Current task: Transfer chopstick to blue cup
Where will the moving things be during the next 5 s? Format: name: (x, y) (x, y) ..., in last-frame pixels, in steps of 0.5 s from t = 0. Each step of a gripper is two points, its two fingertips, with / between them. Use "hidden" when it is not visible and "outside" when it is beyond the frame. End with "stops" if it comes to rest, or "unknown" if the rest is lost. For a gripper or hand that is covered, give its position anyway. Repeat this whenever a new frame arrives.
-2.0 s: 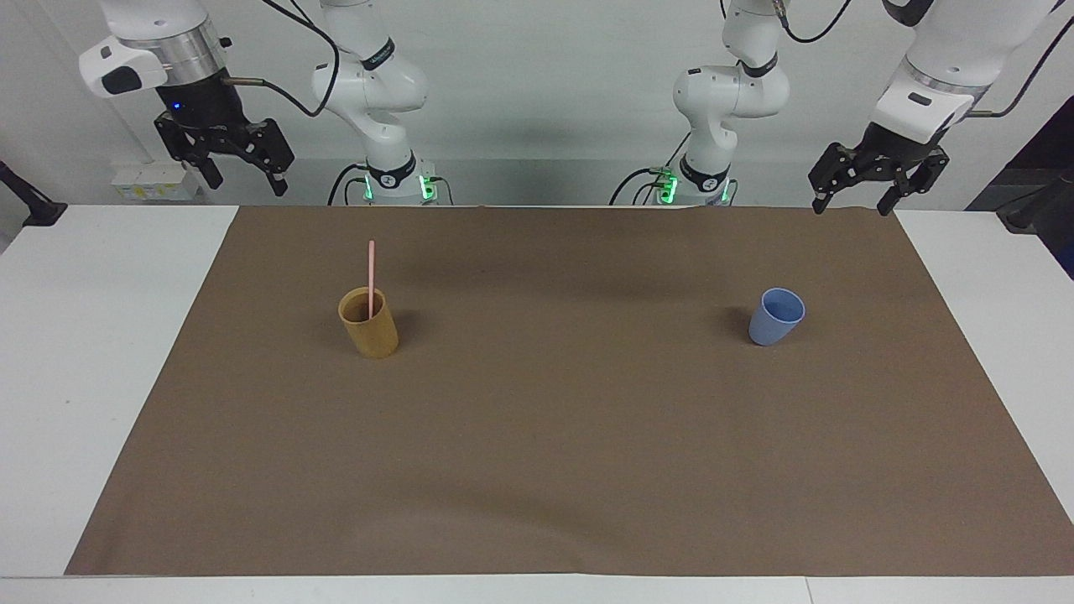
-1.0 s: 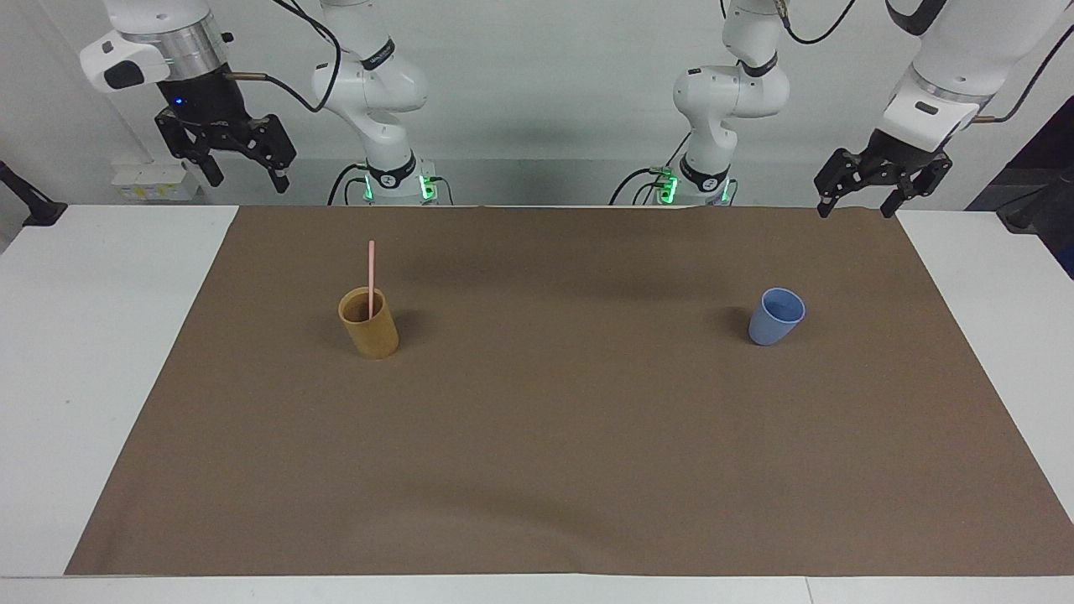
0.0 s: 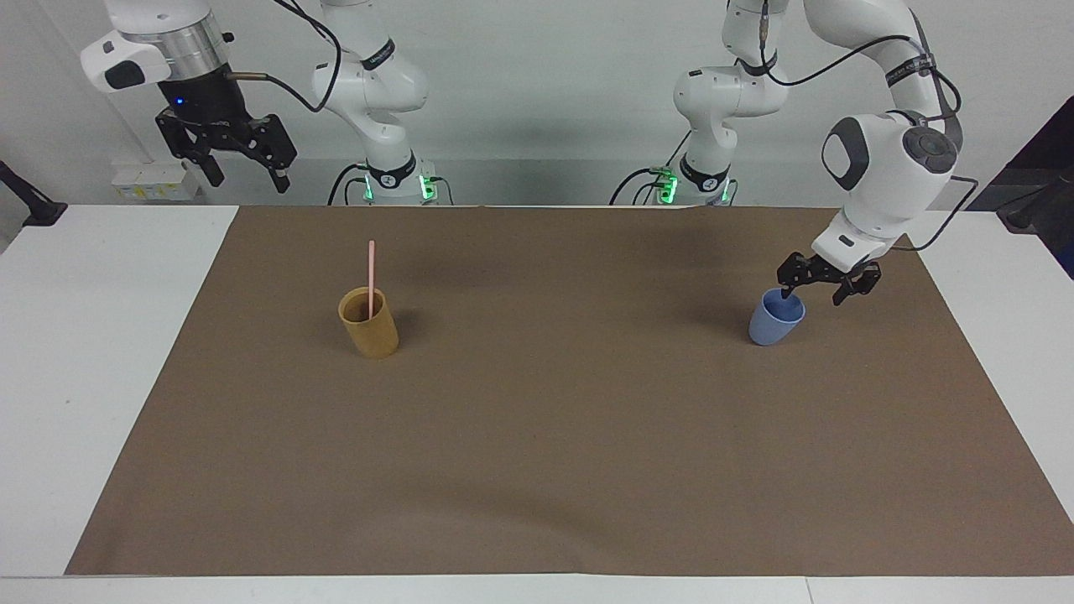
blue cup: (777, 315) (777, 315) (777, 316) (751, 318) (682, 313) (625, 299) (608, 296) stops
robot's left gripper: (786, 297)/(834, 302) (783, 309)/(830, 315) (796, 317)/(805, 319) (787, 319)/(790, 319) (680, 309)/(683, 309) (627, 292)/(630, 292) (622, 290)/(626, 290) (605, 288)/(644, 287) (657, 269)/(708, 269) (757, 255)/(810, 252) (802, 230)/(857, 230)
robot's right gripper: (220, 183)/(282, 189) (220, 183)/(282, 189) (220, 183)/(282, 189) (220, 183)/(282, 189) (220, 183)/(281, 189) (220, 182)/(282, 188) (219, 181)/(280, 187) (258, 208)/(319, 213) (286, 227)/(345, 231) (320, 255)/(376, 258) (344, 271)/(397, 272)

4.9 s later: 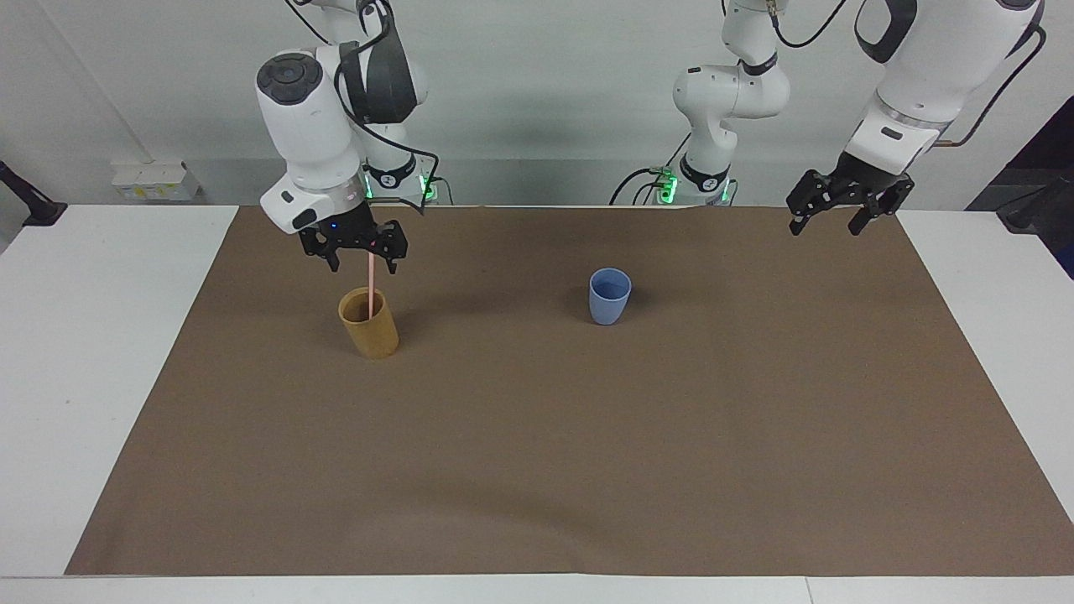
pink chopstick: (371, 295) (371, 295) (371, 295) (371, 295) (373, 296) (370, 296) (360, 286) (354, 264) (364, 233) (433, 211) (554, 219)
robot's left gripper: (797, 231)/(852, 231) (822, 223)/(880, 222) (840, 215)/(899, 217) stops
robot's right gripper: (338, 267)/(391, 269) (342, 268)/(393, 270) (349, 255)/(388, 257) (362, 258)/(379, 258) (365, 257)/(376, 257) (367, 255)/(372, 255) (353, 232)/(359, 232) (347, 217)/(352, 217) (343, 164)/(348, 164) (418, 144)/(422, 145) (551, 165)/(554, 167)

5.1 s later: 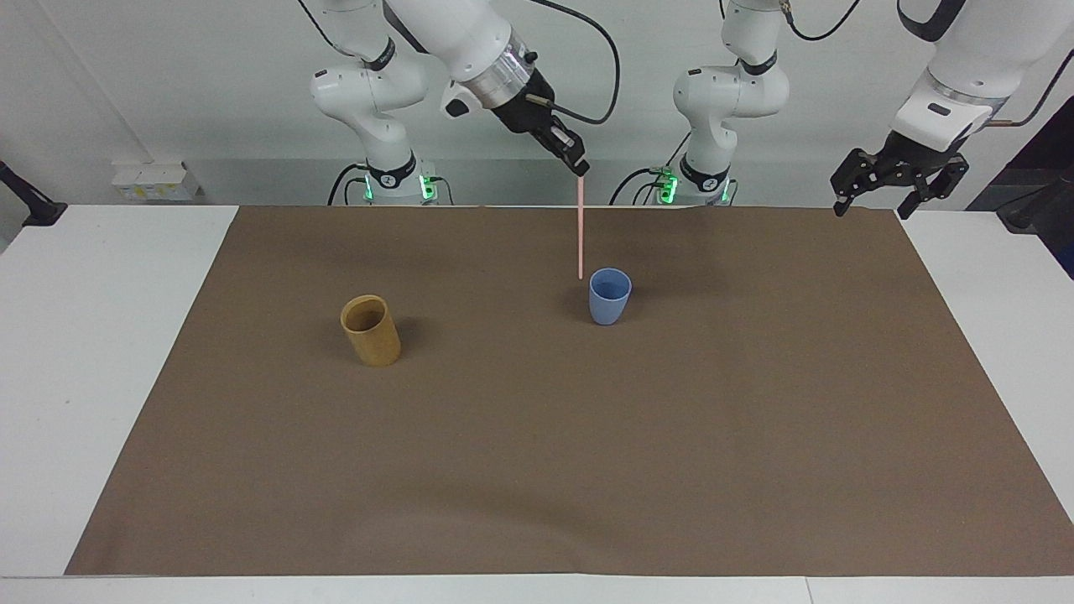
pink chopstick: (581, 223) (623, 238) (628, 240) (614, 249) (611, 265) (608, 273) (618, 270) stops
robot's right gripper: (574, 169)/(578, 171) (630, 192)/(633, 195) (632, 195)/(635, 198) (621, 206)/(624, 209) (617, 230)/(619, 233) (615, 246)/(618, 250) (606, 233)/(626, 254) (568, 224)/(607, 244) (437, 229)/(488, 237) (338, 205)/(398, 209) (302, 199)/(363, 205)

